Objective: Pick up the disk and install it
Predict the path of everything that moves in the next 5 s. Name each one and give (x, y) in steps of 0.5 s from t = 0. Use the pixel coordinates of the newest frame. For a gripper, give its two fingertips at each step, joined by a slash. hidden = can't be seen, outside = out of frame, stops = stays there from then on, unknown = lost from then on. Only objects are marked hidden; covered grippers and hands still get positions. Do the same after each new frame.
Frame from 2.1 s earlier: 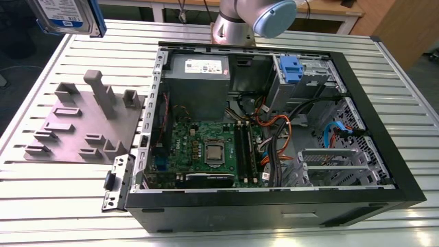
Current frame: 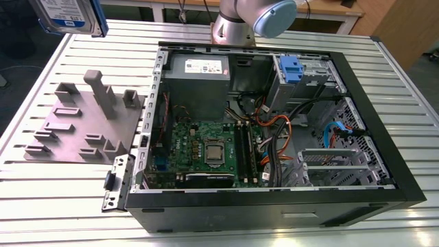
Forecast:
hard disk in blue caddy: (68, 3) (69, 3) (71, 3) (72, 3) (73, 3) (74, 3) (75, 3) (76, 3) (77, 3) stops

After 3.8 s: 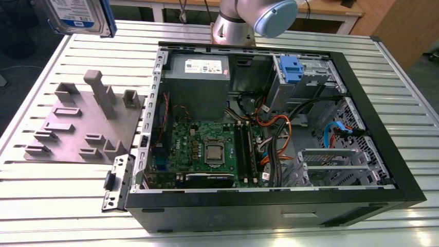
hard disk in blue caddy: (77, 3) (78, 3) (80, 3) (81, 3) (82, 3) (82, 3) (83, 3) stops

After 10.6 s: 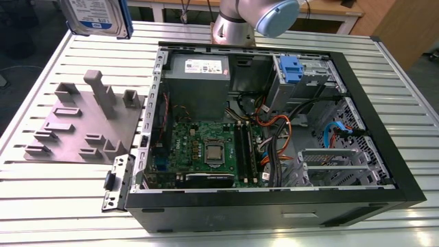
hard disk in blue caddy: (95, 5) (96, 5) (97, 5) (98, 5) (101, 5) (102, 5) (102, 5) (103, 7) (104, 8) (109, 8) (109, 10)

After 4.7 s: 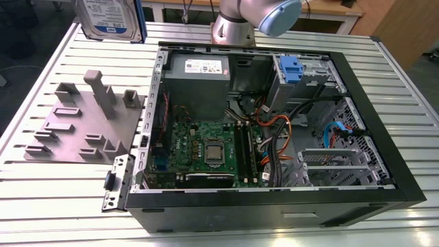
hard disk in blue caddy: (110, 8) (109, 11) (107, 15) (106, 18) (111, 19) (115, 21) (119, 22) (123, 23) (127, 25) (130, 28) (136, 29)

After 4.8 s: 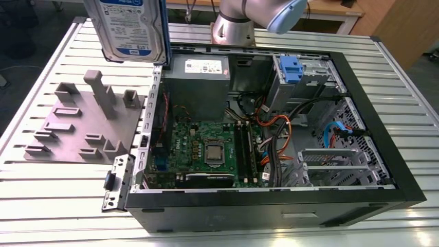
hard disk in blue caddy: (132, 29) (140, 30) (147, 30) (153, 30) (158, 31) (162, 31) (167, 31) (171, 31) (175, 31) (180, 31) (184, 31)
gripper: outside outside outside/(116, 0) outside/(123, 1) outside/(129, 1) outside/(134, 1) outside/(139, 2) outside/(144, 2) outside/(150, 2) outside/(155, 3) outside/(160, 3)

